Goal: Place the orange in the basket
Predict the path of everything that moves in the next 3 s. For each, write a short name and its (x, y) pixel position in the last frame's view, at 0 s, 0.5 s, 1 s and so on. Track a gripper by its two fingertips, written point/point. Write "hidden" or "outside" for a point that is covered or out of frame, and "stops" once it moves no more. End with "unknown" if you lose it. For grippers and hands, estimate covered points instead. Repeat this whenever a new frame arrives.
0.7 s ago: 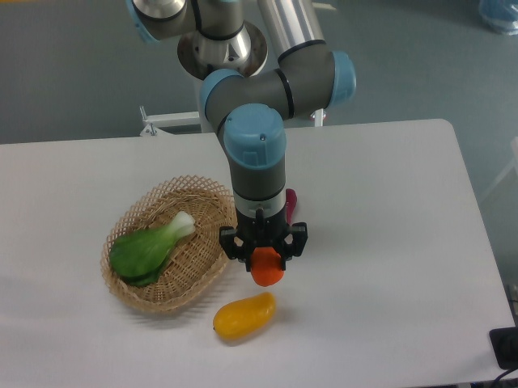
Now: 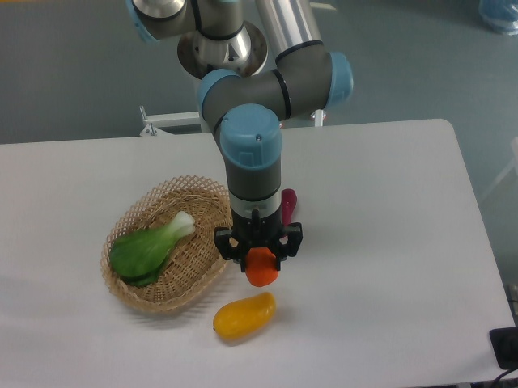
orange: (261, 267) (232, 270) (203, 273) (182, 274) (187, 268) stops
gripper: (272, 267)/(251, 268) (231, 270)/(210, 271) (177, 269)/(152, 272) (181, 266)/(133, 271) (222, 267)/(172, 273) (312, 258)/(261, 264) (365, 246)/(316, 234)

